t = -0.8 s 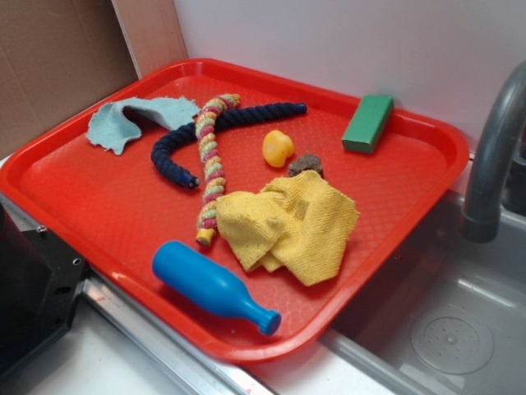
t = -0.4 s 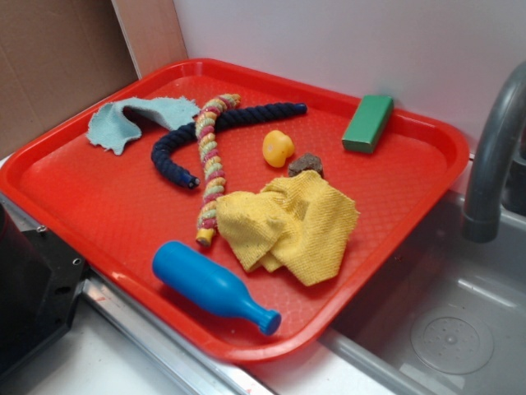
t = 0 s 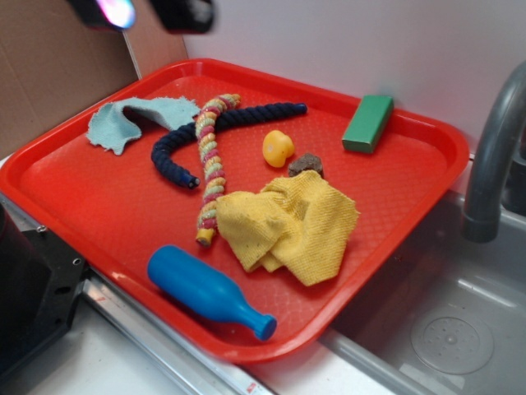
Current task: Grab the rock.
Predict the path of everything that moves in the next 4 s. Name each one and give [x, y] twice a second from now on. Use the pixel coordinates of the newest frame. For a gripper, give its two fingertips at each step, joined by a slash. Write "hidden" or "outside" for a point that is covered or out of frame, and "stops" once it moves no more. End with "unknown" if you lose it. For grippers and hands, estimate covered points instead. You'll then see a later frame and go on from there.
brown rock: [306, 168] [310, 167] [314, 167] [316, 166] [315, 167] [316, 168] [303, 157] hidden hidden
yellow cloth: [290, 226] [298, 224] [306, 221] [316, 215] [313, 217] [313, 219] [307, 220] [302, 221] [299, 221]
yellow rubber duck: [278, 148] [278, 148] [278, 148] hidden [287, 141] hidden [290, 136] stops
robot's right gripper: [129, 13]/[192, 11] [243, 116]/[307, 118] [285, 142]/[344, 152] [314, 141]/[371, 154] [288, 138]/[349, 150] [296, 155]/[355, 169] [299, 154]/[349, 169] [241, 53]/[294, 68] outside

